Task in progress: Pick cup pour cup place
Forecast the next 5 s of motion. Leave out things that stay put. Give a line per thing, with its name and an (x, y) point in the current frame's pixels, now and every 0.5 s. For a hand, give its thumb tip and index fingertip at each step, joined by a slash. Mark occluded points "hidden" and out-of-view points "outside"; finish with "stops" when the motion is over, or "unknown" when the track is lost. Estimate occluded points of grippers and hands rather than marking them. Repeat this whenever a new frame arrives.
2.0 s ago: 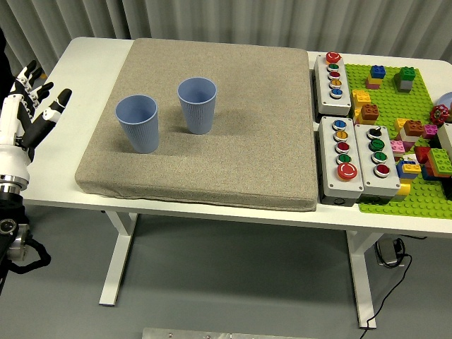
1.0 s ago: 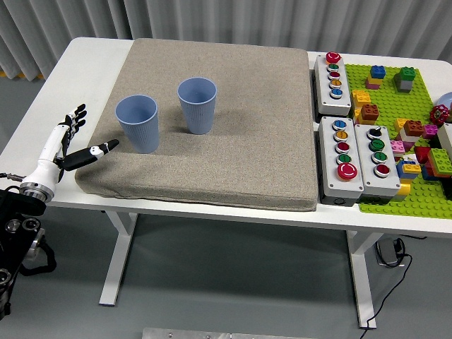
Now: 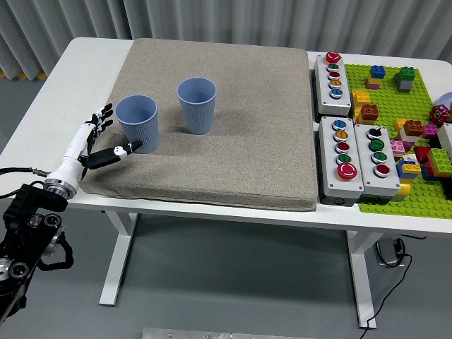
blue ribbed cup: (138, 123) (138, 123) (138, 123) (138, 123) (138, 123) (138, 123) (138, 123) (138, 123) (138, 124) (136, 121) (131, 95)
left robot hand: (141, 143)/(111, 105) (142, 142)/(113, 106) (148, 141)/(120, 104) (152, 138)/(124, 101) (154, 135)/(127, 98) (157, 133)/(129, 96) (158, 131)/(130, 97) (157, 129)/(129, 102) (157, 127)/(131, 102) (156, 125)/(129, 100) (151, 105)/(127, 71)

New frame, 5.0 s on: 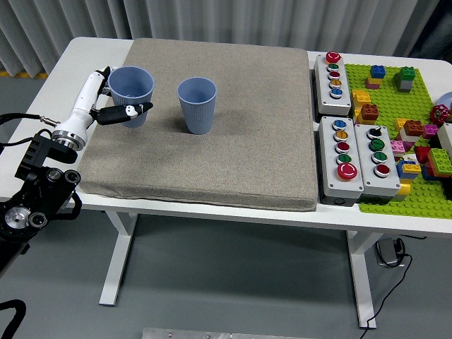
blue ribbed cup: (131, 95) (147, 78) (157, 62) (160, 64) (164, 65) (167, 64) (169, 64) (172, 64) (172, 63) (174, 64) (176, 62)
left robot hand: (151, 105)/(127, 71) (164, 95)/(144, 57) (172, 87)/(161, 45) (173, 90)/(166, 48) (174, 92)/(170, 48) (175, 91)/(175, 47) (176, 90)/(179, 47) (177, 90)/(182, 47) (173, 88)/(184, 45) (173, 88)/(186, 46) (174, 85)/(189, 44)
human hand on the right: outside outside outside outside outside outside (260, 12)/(255, 18) (280, 22)/(274, 29) (281, 25)/(274, 32) (276, 25)/(270, 32) (274, 25)/(267, 32)

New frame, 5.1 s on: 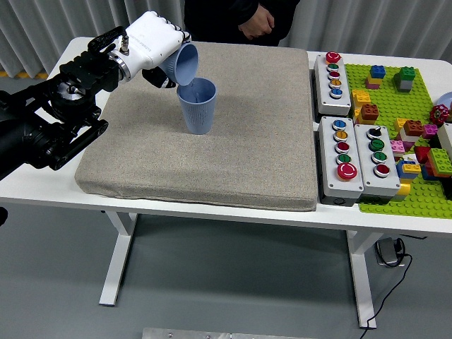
blue ribbed cup: (177, 61) (178, 61) (177, 61) (158, 36) (139, 48) (132, 78) (130, 103) (126, 122) (132, 122) stops
left robot hand: (174, 85)/(190, 44) (176, 85)/(192, 45) (174, 84)/(191, 44) (169, 63)/(164, 16) (160, 60)/(133, 23) (154, 84)/(125, 55) (152, 109)/(123, 82) (148, 126)/(118, 103) (154, 127)/(126, 102) (154, 126)/(126, 100) (153, 125)/(125, 98)

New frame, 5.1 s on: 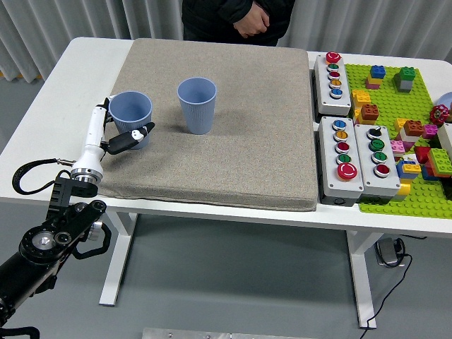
left robot hand: (153, 124)/(125, 97) (156, 126)/(124, 95) (155, 129)/(121, 92) (150, 132)/(115, 94) (143, 132)/(107, 95) (117, 99)/(76, 66) (50, 69)/(58, 61) (40, 66)/(60, 65) (40, 66)/(58, 64) (32, 65)/(49, 62) (29, 67)/(44, 63)

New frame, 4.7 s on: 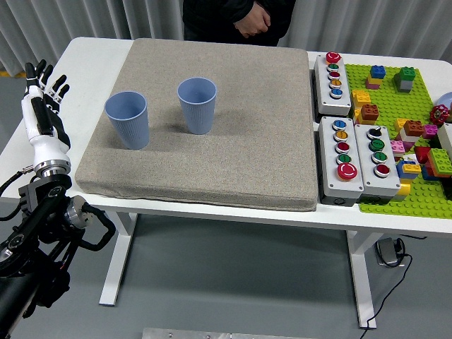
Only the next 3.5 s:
left robot hand: (29, 65)/(44, 61) (28, 68)/(44, 64) (34, 70)/(49, 67) (37, 68)/(52, 65) (39, 69)/(54, 66) (44, 70)/(58, 67) stops

